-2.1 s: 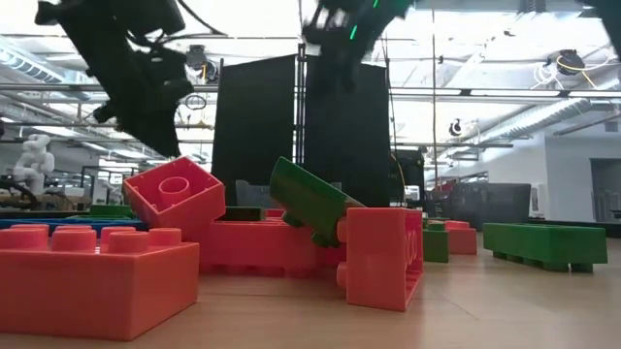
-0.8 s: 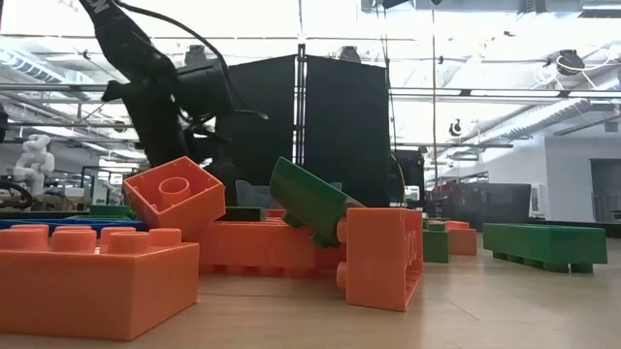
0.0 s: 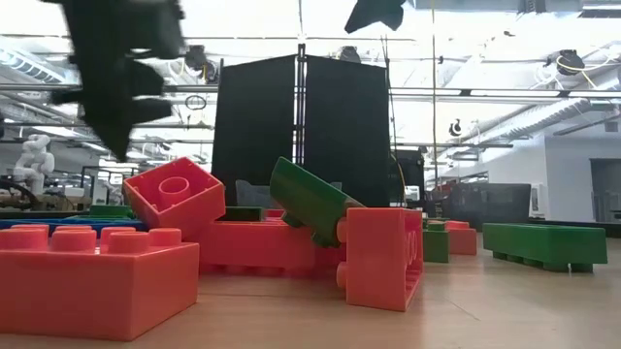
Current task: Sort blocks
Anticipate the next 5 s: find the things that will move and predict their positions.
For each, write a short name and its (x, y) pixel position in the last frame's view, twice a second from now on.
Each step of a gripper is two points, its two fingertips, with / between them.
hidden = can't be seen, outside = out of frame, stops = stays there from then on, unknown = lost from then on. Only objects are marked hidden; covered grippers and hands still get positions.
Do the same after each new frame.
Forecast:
robot's left gripper: (120, 159)/(120, 159) (101, 183)/(107, 183) (84, 221)/(85, 221) (203, 206)/(203, 206) (145, 200)/(145, 200) (188, 219)/(188, 219) (250, 174)/(250, 174) (207, 187)/(207, 187) (203, 205)/(203, 205) (214, 222)/(214, 222) (280, 195)/(280, 195)
robot's right gripper: (343, 30)/(343, 30) (339, 24)/(339, 24) (340, 18)/(340, 18) (339, 12)/(339, 12) (339, 11)/(339, 11) (340, 12)/(340, 12) (341, 26)/(341, 26) stops

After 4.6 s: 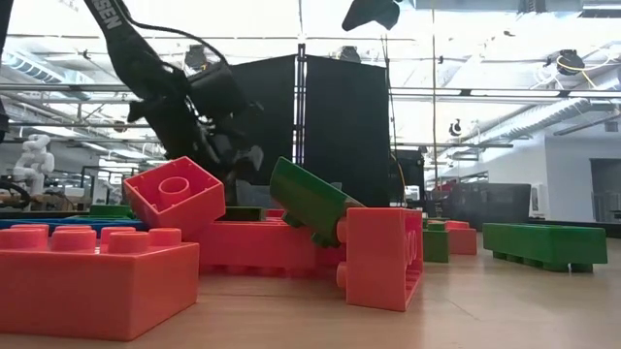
robot's left gripper: (223, 224)/(223, 224) (289, 181)/(289, 181) (262, 68)/(262, 68) (208, 21)/(210, 17) (202, 34)/(207, 17) (196, 44)/(201, 27) (196, 49)/(201, 33) stops
robot's right gripper: (340, 29)/(340, 29) (356, 37)/(356, 37) (360, 104)/(360, 108) (328, 163)/(341, 172) (314, 206)/(335, 212) (328, 223)/(352, 227) (367, 232)/(387, 230) (350, 198)/(372, 202) (355, 234)/(378, 233) (361, 240)/(371, 239) (386, 183)/(394, 183)

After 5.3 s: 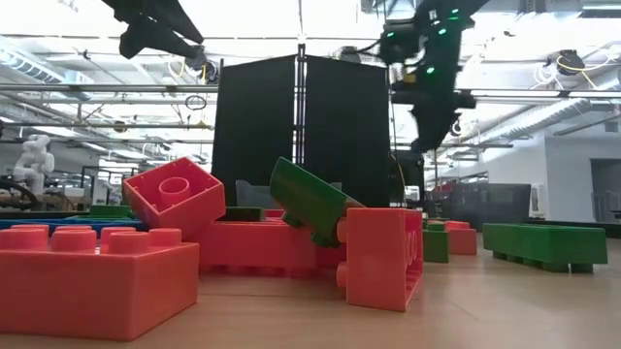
black block: (421, 145) (458, 160) hidden hidden hidden hidden hidden hidden hidden hidden hidden
robot's left gripper: (194, 56)/(200, 42) (197, 61)/(203, 48) (191, 54)/(197, 41) (179, 55)/(185, 43) (173, 49)/(179, 36) (164, 60)/(170, 49) stops
robot's right gripper: (426, 150)/(433, 150) (461, 166)/(469, 164) (465, 184)/(483, 178) (400, 145)/(417, 158) (319, 141)/(327, 152) (296, 167)/(288, 168) (301, 210)/(289, 207) (293, 211)/(288, 209) (286, 212)/(282, 211) (291, 233)/(289, 231) (292, 230)/(291, 229)

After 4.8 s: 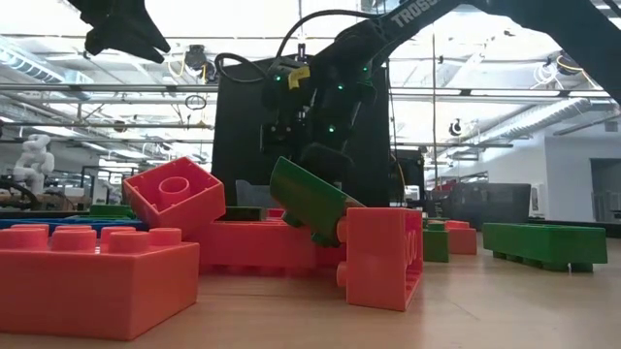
black block: hidden hidden (393, 136) (449, 169) (462, 192) hidden hidden hidden hidden hidden hidden
robot's left gripper: (162, 62)/(168, 52) (161, 63)/(166, 53) (160, 64)/(166, 54) (159, 64)/(166, 54) (159, 64)/(166, 54) (160, 65)/(166, 55) (159, 65)/(166, 55) (158, 66)/(164, 57) (155, 69)/(161, 60) stops
robot's right gripper: (291, 232)/(290, 231) (304, 170)/(304, 171) (393, 136)/(395, 136) (450, 186)/(454, 185) (448, 187)/(460, 185) (394, 109)/(393, 120) (410, 155)/(393, 161) (435, 216)/(405, 220) (429, 257)/(417, 255) (368, 187)/(361, 186) (288, 114)/(292, 115)

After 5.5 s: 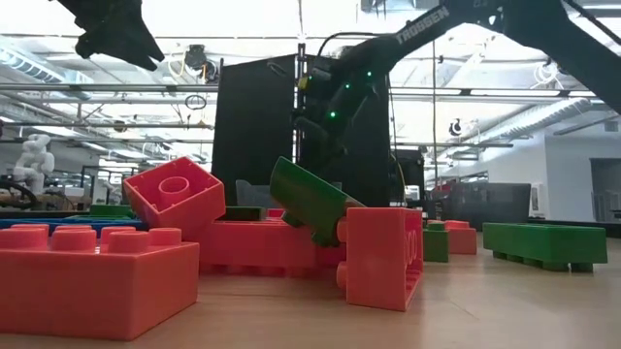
robot's right gripper: (295, 177)/(300, 179) (290, 170)/(304, 178) (322, 90)/(315, 114) (350, 191)/(340, 198) (338, 204)/(329, 209) (348, 247)/(345, 244) (321, 189)/(321, 189) (293, 125)/(298, 127) (299, 175)/(304, 177) (300, 187)/(309, 190) (284, 130)/(290, 146)

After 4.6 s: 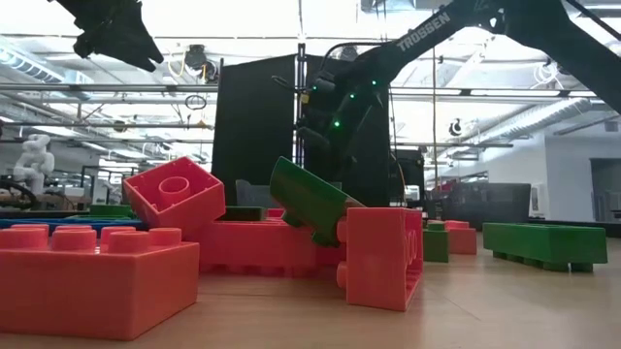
red block: (287, 221) (287, 221) (287, 221) (287, 221) (287, 220) (285, 217) (279, 195) (261, 134) (212, 114) (181, 133) (177, 152)
robot's right gripper: (299, 187)/(311, 191) (287, 98)/(288, 119) (335, 111)/(317, 133) (313, 185)/(302, 192) (309, 207)/(301, 210) (314, 222)/(311, 221) (310, 215)/(309, 214) (287, 134)/(288, 135) (223, 111)/(225, 112) (192, 145)/(195, 146) (184, 156)/(187, 158)

